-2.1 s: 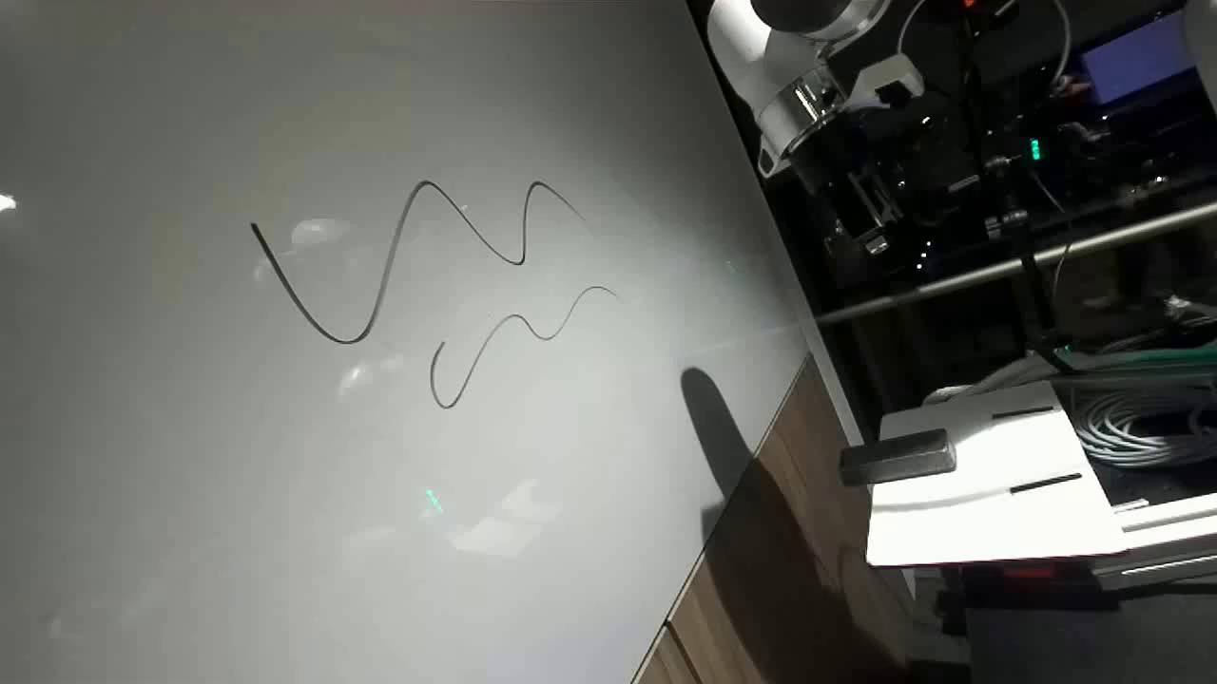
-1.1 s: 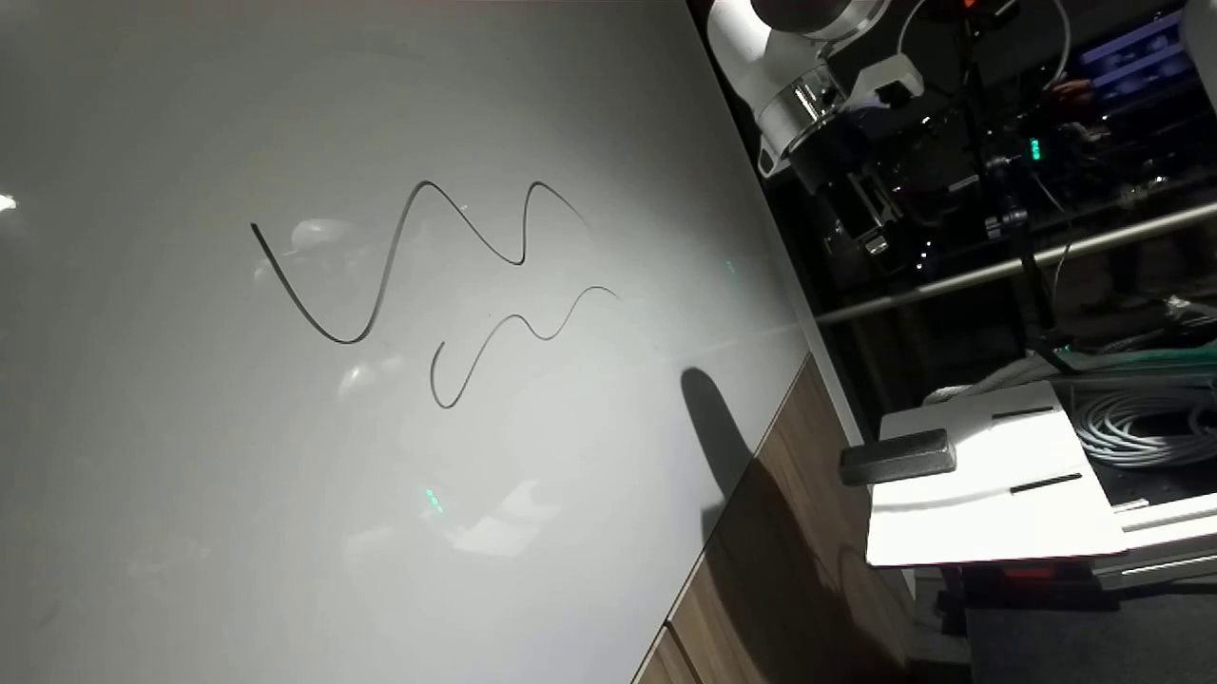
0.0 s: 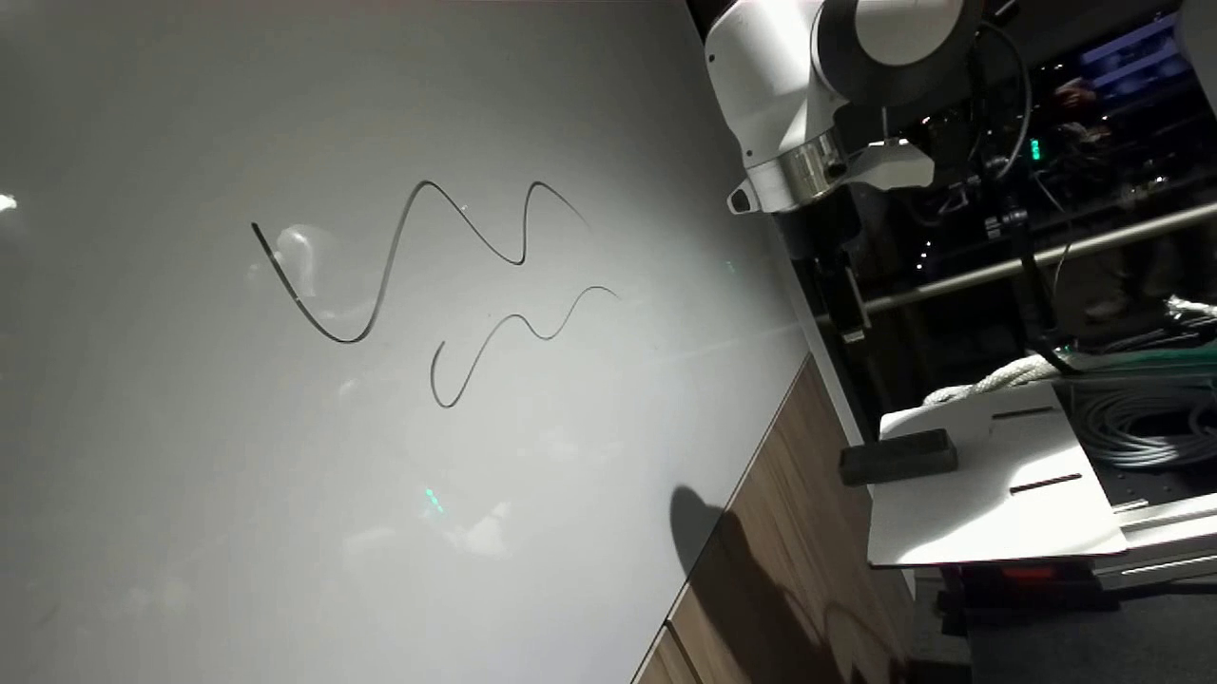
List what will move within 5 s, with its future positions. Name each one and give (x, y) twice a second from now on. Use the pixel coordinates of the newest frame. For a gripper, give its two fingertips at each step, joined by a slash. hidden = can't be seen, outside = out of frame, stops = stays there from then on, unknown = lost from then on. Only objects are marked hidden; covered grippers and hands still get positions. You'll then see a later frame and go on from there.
gripper: (854, 320)/(862, 356) (875, 367)/(878, 409) (898, 393)/(901, 434) (915, 415)/(924, 456) (918, 420)/(929, 462) (912, 426)/(925, 468) (916, 436)/(927, 470) (919, 442)/(927, 468) (924, 443)/(935, 471) stops

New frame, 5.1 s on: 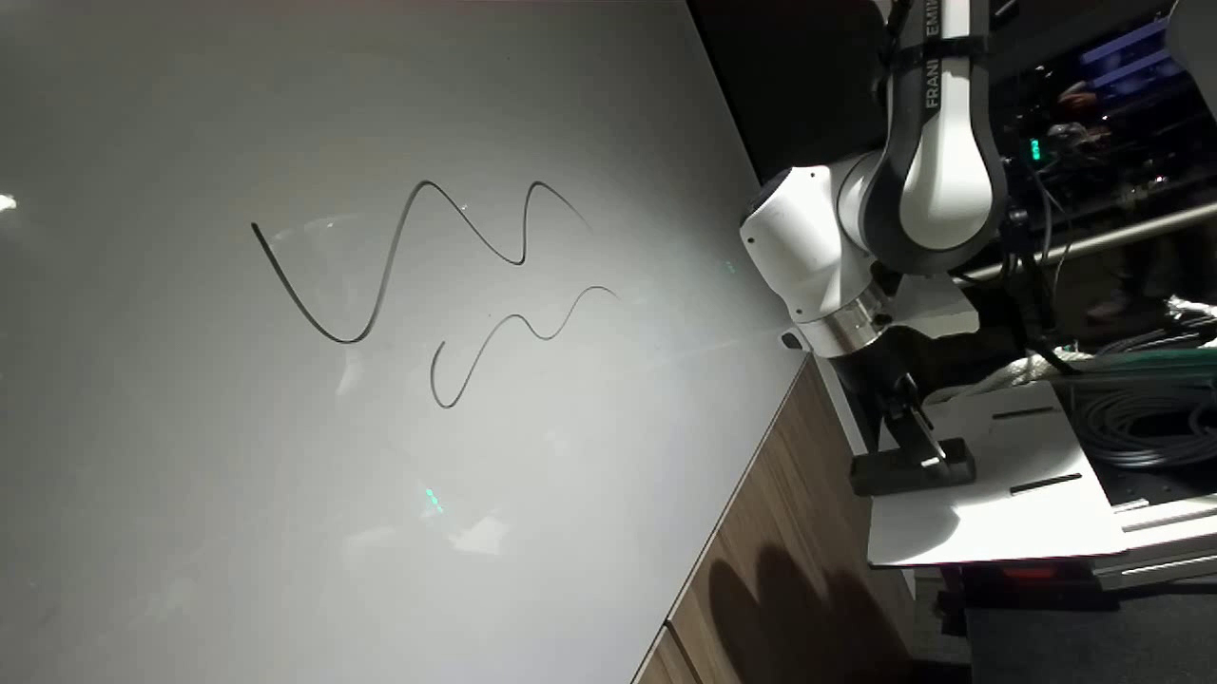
black whiteboard eraser: (913, 467) (913, 467) (912, 467) (910, 467) (908, 465) (880, 447) (806, 403) (615, 317) (429, 266) (290, 218) (229, 196)
gripper: (924, 433)/(940, 473) (923, 431)/(940, 473) (930, 443)/(942, 470) (926, 443)/(938, 470) (927, 441)/(939, 469) (911, 428)/(924, 455) (828, 375)/(844, 404) (651, 290)/(653, 316) (484, 251)/(472, 273) (344, 222)/(318, 244) (301, 208)/(271, 230)

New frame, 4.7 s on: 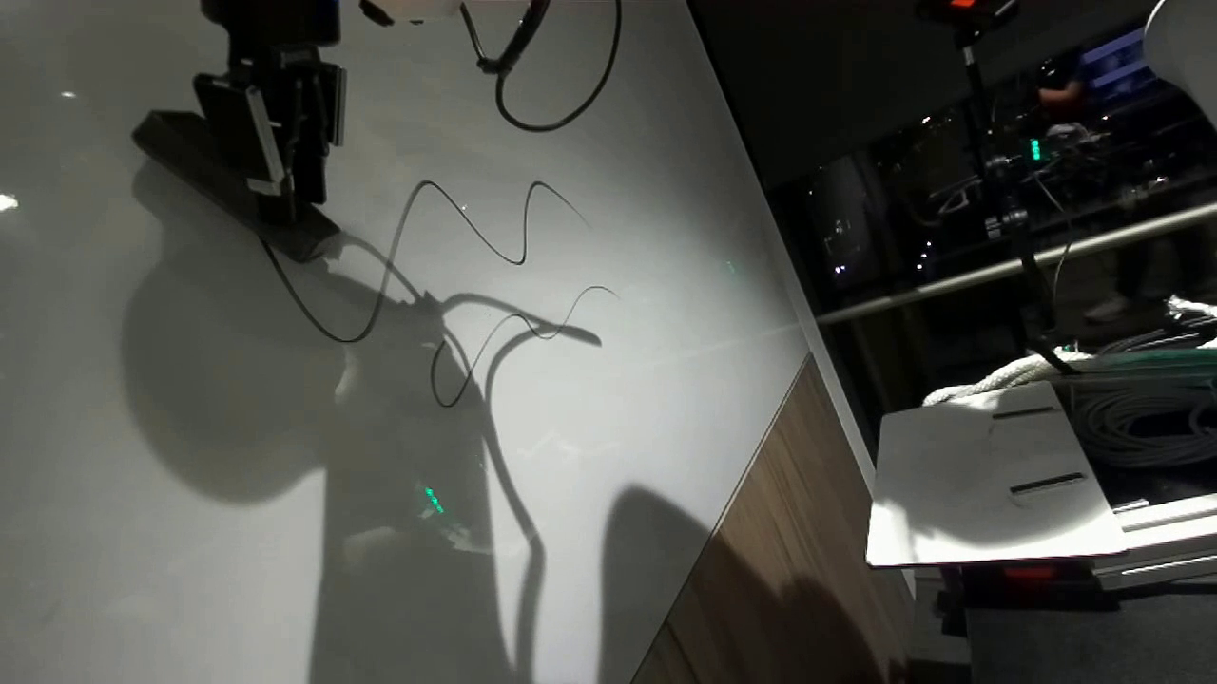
black whiteboard eraser: (236, 186) (228, 205) (242, 218) (258, 223) (257, 226) (269, 243) (304, 290) (346, 314) (411, 253) (479, 193) (528, 175)
gripper: (309, 199)/(280, 220) (302, 223)/(273, 247) (315, 228)/(290, 255) (329, 228)/(307, 259) (328, 229)/(303, 263) (327, 231)/(301, 266) (352, 281)/(330, 322) (399, 308)/(383, 349) (452, 254)/(438, 290) (511, 177)/(499, 207) (580, 168)/(568, 191)

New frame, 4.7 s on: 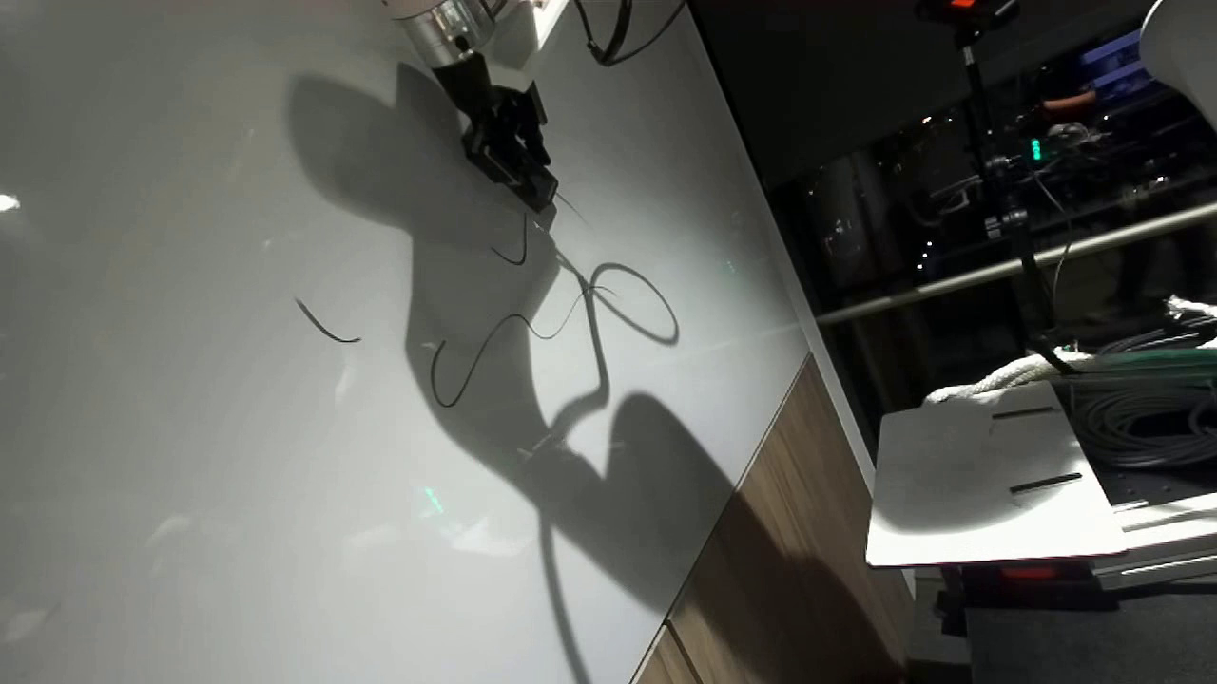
black whiteboard eraser: (512, 165) (542, 183) (563, 205) (514, 252) (441, 291) (368, 355) (328, 356) (323, 288) (357, 333) (385, 412) (411, 431)
gripper: (542, 164)/(530, 191) (599, 175)/(587, 196) (591, 207)/(580, 230) (548, 252)/(537, 278) (482, 283)/(468, 314) (421, 349)/(404, 388) (390, 351)/(374, 392) (386, 267)/(372, 303) (420, 304)/(408, 341) (441, 406)/(433, 452) (444, 402)/(443, 447)

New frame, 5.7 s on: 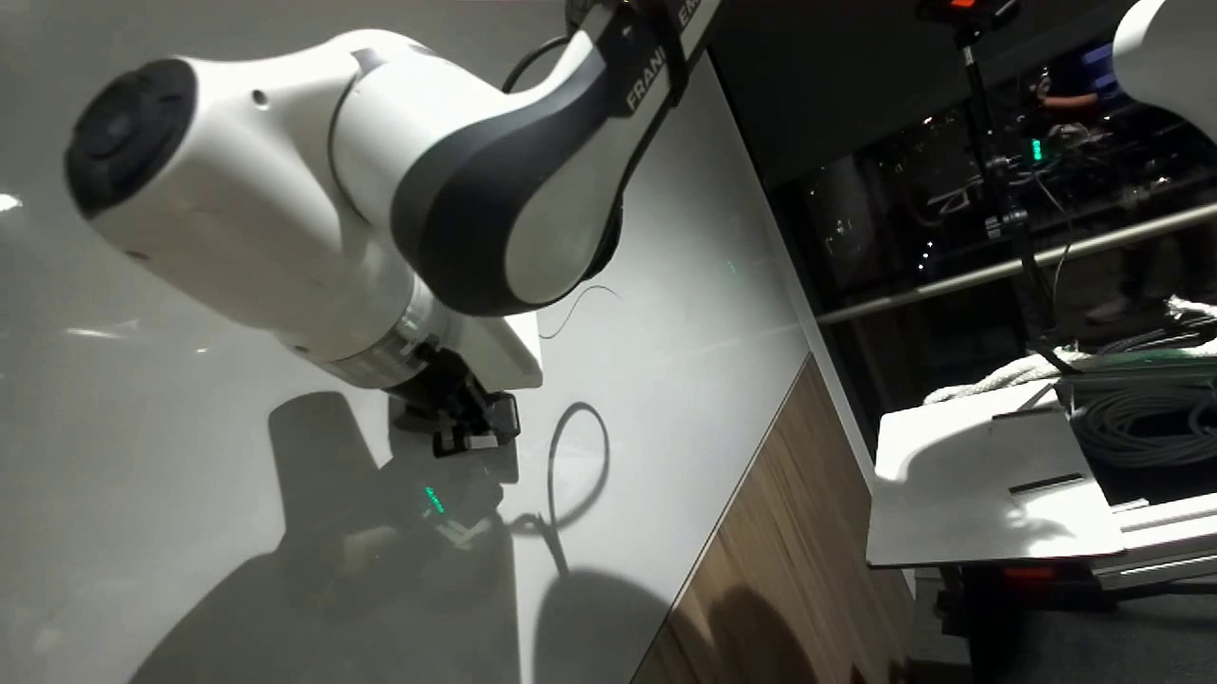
black whiteboard eraser: (458, 420) (494, 334) (535, 282) (583, 278) (616, 276) (587, 300) (531, 342) (485, 381) (433, 424) (443, 396) (516, 331)
gripper: (489, 385)/(492, 429) (527, 291)/(519, 328) (564, 264)/(555, 296) (610, 276)/(600, 303) (646, 270)/(636, 293) (620, 291)/(610, 316) (555, 341)/(546, 372) (522, 359)/(514, 396) (458, 423)/(448, 468) (485, 386)/(478, 426) (551, 295)/(543, 328)

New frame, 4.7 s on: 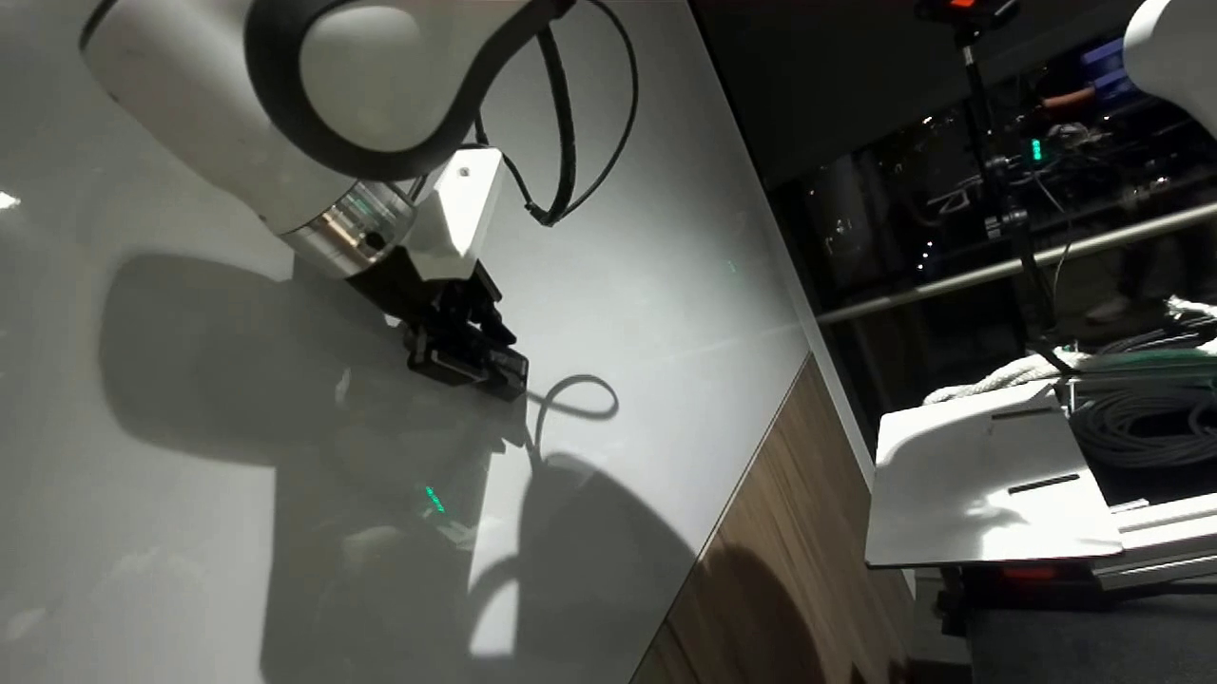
black whiteboard eraser: (466, 361) (560, 304) (557, 307) (547, 313) (541, 315) (557, 289) (545, 305) (495, 366) (463, 433) (641, 459) (820, 484)
gripper: (508, 342)/(500, 379) (590, 288)/(582, 317) (589, 305)/(578, 331) (537, 289)/(523, 314) (573, 320)/(561, 344) (586, 291)/(573, 313) (580, 302)/(567, 325) (527, 363)/(513, 392) (487, 428)/(472, 466) (668, 534)/(678, 583) (842, 458)/(866, 498)

